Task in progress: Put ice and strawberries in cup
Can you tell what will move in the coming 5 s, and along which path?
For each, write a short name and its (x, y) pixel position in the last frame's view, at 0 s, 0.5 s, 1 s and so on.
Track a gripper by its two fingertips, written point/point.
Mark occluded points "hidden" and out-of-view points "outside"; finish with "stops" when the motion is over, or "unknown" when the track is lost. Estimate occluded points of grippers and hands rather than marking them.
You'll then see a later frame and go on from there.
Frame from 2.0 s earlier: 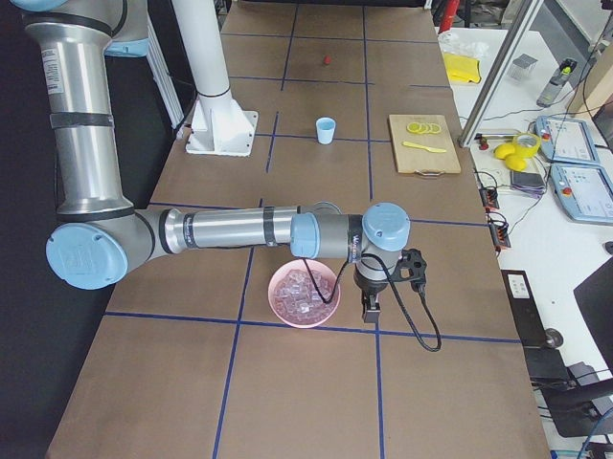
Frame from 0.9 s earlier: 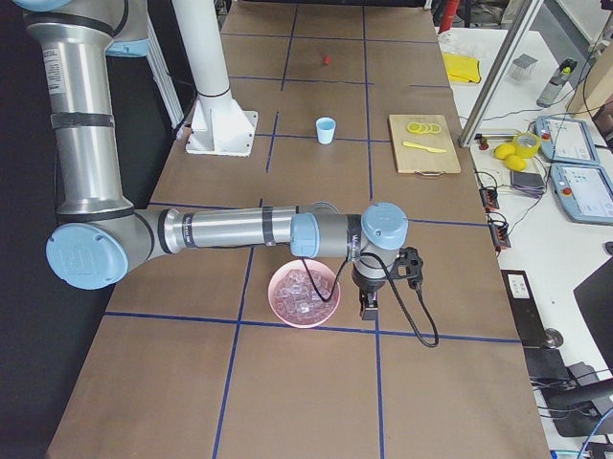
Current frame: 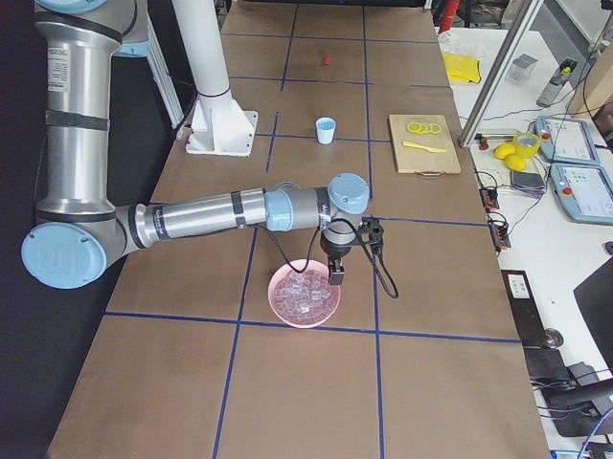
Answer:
clear ice cube: (294, 297) (294, 297) (294, 297) (294, 297) (294, 297) (294, 297) (295, 293) (305, 266) (320, 211) (322, 150) hidden
left gripper (near arm): (336, 285)/(336, 277) (317, 287)/(318, 280) (298, 289)/(300, 282) (296, 293)/(298, 287) (295, 297)/(296, 291) (294, 299)/(295, 294) (295, 295)/(296, 290) (305, 268)/(306, 264) (318, 213)/(322, 210) (320, 150)/(325, 150) (319, 127)/(325, 128)

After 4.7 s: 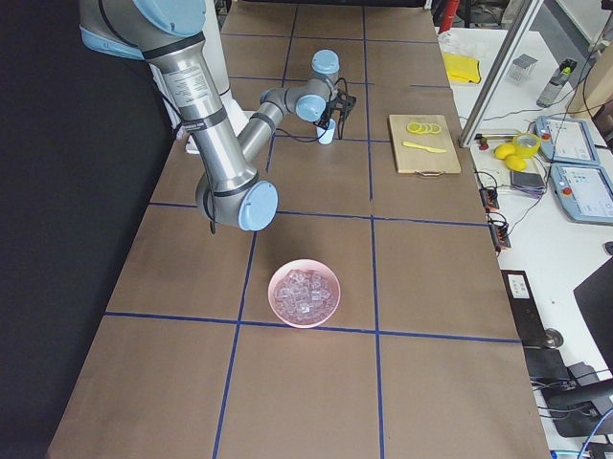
left gripper (near arm): (320, 128)/(326, 129) (319, 126)/(325, 127) (318, 124)/(325, 125) (317, 123)/(325, 124) (321, 158)/(324, 157) (326, 199)/(324, 195) (322, 239)/(319, 233) (312, 279)/(311, 272) (306, 307)/(306, 299) (306, 314)/(306, 305) (306, 320)/(306, 311)

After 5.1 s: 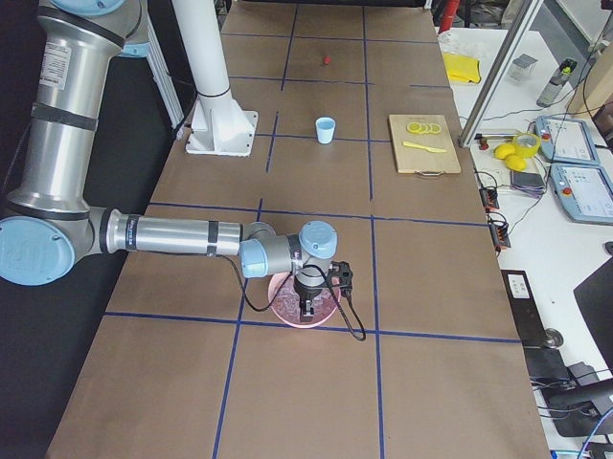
clear ice cube: hidden hidden (309, 315) (309, 313) (308, 312) (309, 304) (311, 294) (316, 240) (322, 172) (325, 130) (325, 113)
left gripper (near arm): (306, 321)/(306, 313) (308, 320)/(308, 312) (309, 319)/(309, 312) (309, 318)/(309, 310) (308, 316)/(308, 309) (309, 308)/(309, 301) (311, 298)/(311, 291) (317, 243)/(315, 238) (324, 174)/(321, 171) (328, 131)/(323, 129) (328, 114)/(322, 112)

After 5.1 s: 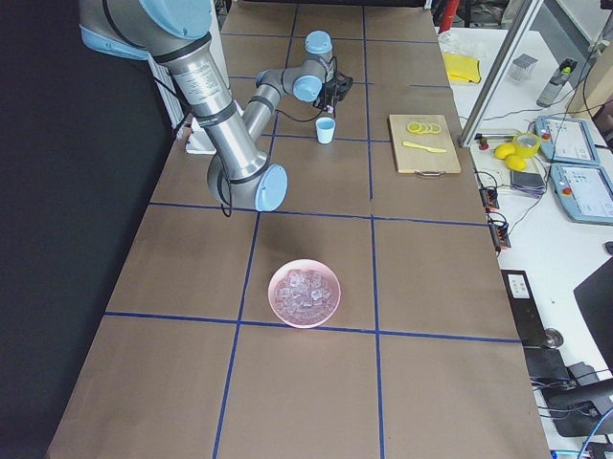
left gripper (near arm): (328, 111)/(322, 109) (325, 113)/(317, 111) (324, 122)/(316, 119) (329, 148)/(321, 143) (330, 194)/(324, 188) (328, 254)/(324, 248) (325, 289)/(322, 281) (323, 301)/(321, 293) stops

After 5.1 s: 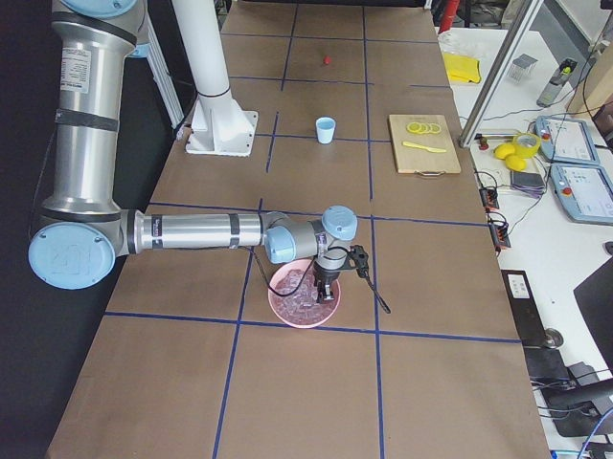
clear ice cube: (326, 297) (323, 299) (322, 296) (323, 284) (329, 242) (332, 190) (328, 150) (325, 118) hidden hidden hidden
left gripper (near arm): (327, 302)/(324, 296) (324, 303)/(321, 297) (323, 299)/(320, 294) (324, 287)/(321, 282) (330, 245)/(327, 241) (334, 192)/(329, 189) (330, 151)/(325, 149) (328, 120)/(322, 118) (329, 125)/(323, 123) (330, 130)/(323, 127) (331, 135)/(324, 131)

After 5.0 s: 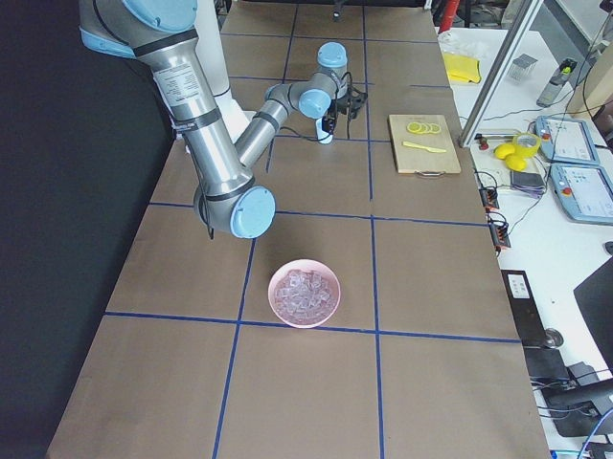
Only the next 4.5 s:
left gripper (near arm): (331, 135)/(324, 131) (330, 138)/(322, 134) (329, 139)/(321, 135) (328, 140)/(321, 136) (328, 140)/(320, 137) (328, 142)/(320, 138) (328, 144)/(320, 140) (327, 150)/(320, 146) (327, 162)/(320, 158) (327, 174)/(321, 169)
right gripper (far arm): (334, 20)/(338, 21) (330, 41)/(334, 42) (328, 48)/(332, 49) (327, 52)/(331, 54) (326, 56)/(330, 58) (326, 56)/(330, 57) (326, 54)/(330, 55) (324, 60)/(328, 61) (320, 75)/(324, 76) (315, 91)/(319, 92)

